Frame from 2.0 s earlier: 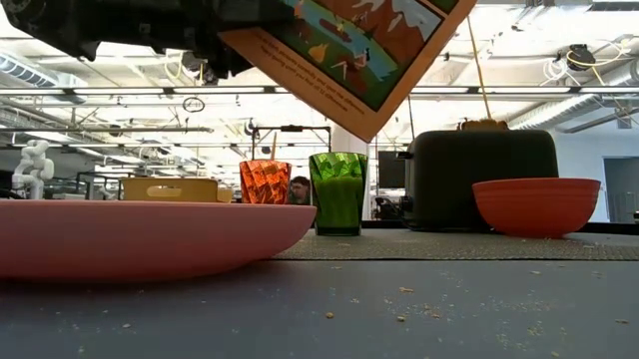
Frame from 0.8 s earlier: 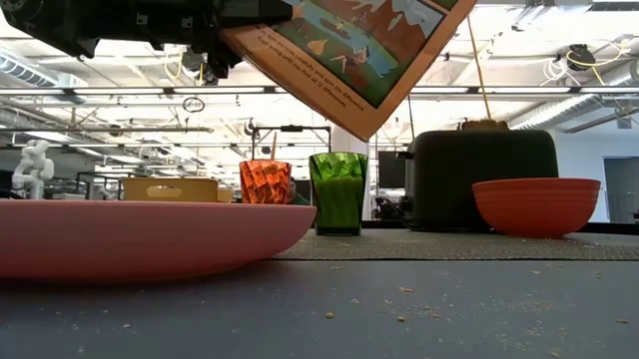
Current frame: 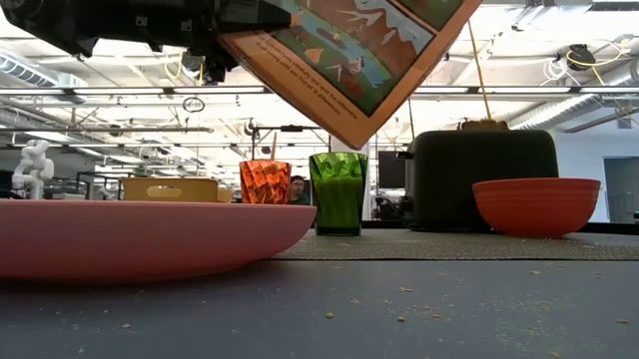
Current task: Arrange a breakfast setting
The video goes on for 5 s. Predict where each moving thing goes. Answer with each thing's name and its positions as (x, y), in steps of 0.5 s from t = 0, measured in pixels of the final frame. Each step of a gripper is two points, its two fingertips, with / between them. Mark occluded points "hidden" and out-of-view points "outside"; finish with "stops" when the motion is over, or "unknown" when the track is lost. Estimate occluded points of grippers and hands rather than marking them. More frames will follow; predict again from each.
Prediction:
orange cereal box: (361, 20) (337, 5) (303, 3) (280, 2) stops
red bowl: (536, 206) (536, 206) (536, 206) (536, 206) (536, 206) (536, 206) (536, 206) (536, 206) (534, 206) (528, 206) (508, 200)
robot's left gripper: (288, 37)/(289, 15) (273, 15)/outside (243, 5)/outside outside outside stops
robot's right gripper: outside outside outside outside outside (454, 45)/(457, 62) (486, 135)/(490, 138) (497, 172)/(501, 169) (502, 186)/(505, 183) (515, 192)/(515, 192) (494, 179)/(494, 179)

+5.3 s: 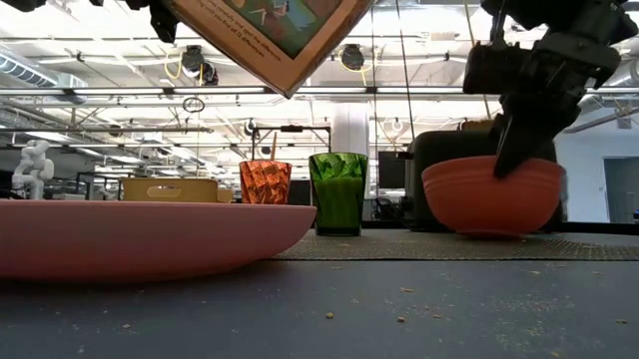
orange cereal box: (281, 2) (281, 2) (281, 2) (294, 5) (321, 17) (328, 39) (340, 48) (345, 74) (346, 79) stops
robot's left gripper: outside outside (225, 0)/outside outside (239, 13)/outside (240, 25)/outside (260, 19)/outside (255, 52)/(261, 27) (261, 52)/(269, 27) (257, 53)/(265, 28) (256, 57)/(264, 33)
robot's right gripper: (499, 170)/(498, 171) (487, 154)/(483, 163) (497, 115)/(481, 132) (485, 55)/(476, 69) (482, 23)/(476, 36) (477, 25)/(474, 35) (477, 23)/(474, 33) (477, 22)/(473, 32) (477, 21)/(473, 32) (477, 21)/(473, 32) outside/(464, 0)

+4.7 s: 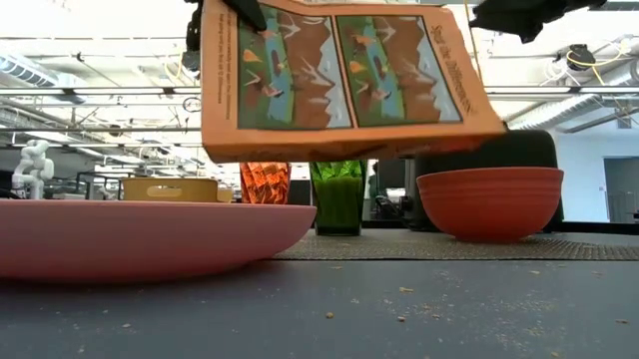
orange cereal box: (344, 79) (344, 80) (359, 59) (362, 55) (364, 52) (365, 62) (365, 68) (365, 68) (362, 53) (361, 36) (363, 23)
robot's left gripper: (255, 57)/(264, 33) (256, 57)/(264, 33) (266, 45)/(272, 19) (271, 39)/(278, 12) (271, 39)/(278, 12) (270, 43)/(277, 7) (249, 59)/(255, 19) (206, 64)/(197, 27) (188, 90)/(182, 58) (236, 116)/(233, 86) (262, 88)/(262, 54)
robot's right gripper: (474, 12)/(471, 25) outside/(458, 9) (451, 12)/(447, 28) (434, 23)/(432, 30) (427, 6)/(427, 6) (426, 4)/(426, 4) outside outside outside outside outside

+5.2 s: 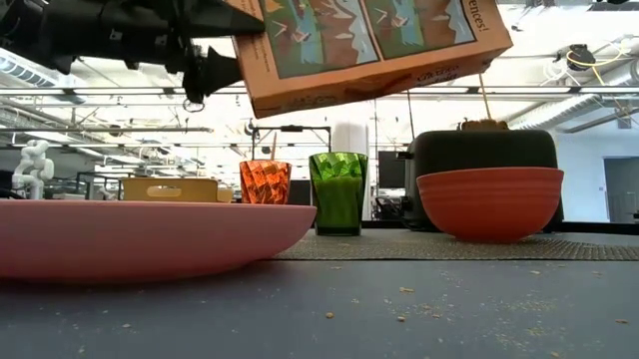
orange cereal box: (364, 18) (355, 10) (350, 11) (347, 12) (349, 14) (355, 22) (361, 35) (361, 42) (364, 58) stops
robot's left gripper: (265, 66)/(265, 27) (268, 26)/outside (273, 33)/outside (273, 25)/(274, 0) (273, 26)/(274, 1) (278, 28)/(279, 3) (293, 6)/outside (290, 18)/outside (293, 35)/(299, 14) (294, 41)/(300, 20) (292, 37)/(297, 16)
robot's right gripper: outside outside outside outside outside outside/(466, 17) (514, 54)/(503, 69) stops

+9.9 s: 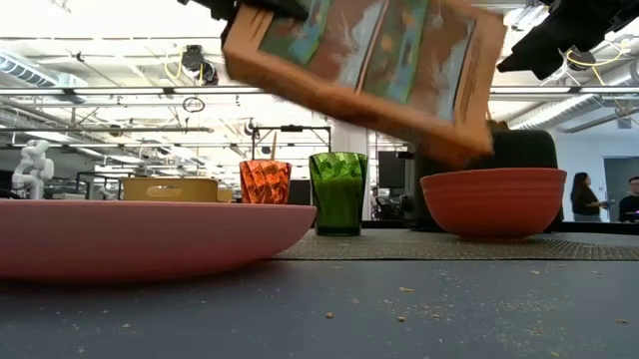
orange cereal box: (371, 49) (367, 39) (359, 27) (351, 15) (347, 7) (344, 2) hidden hidden hidden hidden hidden
robot's left gripper: (300, 39)/(307, 18) (299, 36)/(304, 14) (289, 15)/outside (286, 8)/outside (285, 5)/outside outside outside outside outside outside outside
robot's right gripper: (513, 53)/(502, 67) (513, 53)/(502, 67) (513, 52)/(502, 67) (513, 52)/(502, 67) (513, 52)/(502, 67) (513, 52)/(502, 67) (497, 30)/(487, 48) outside outside outside outside

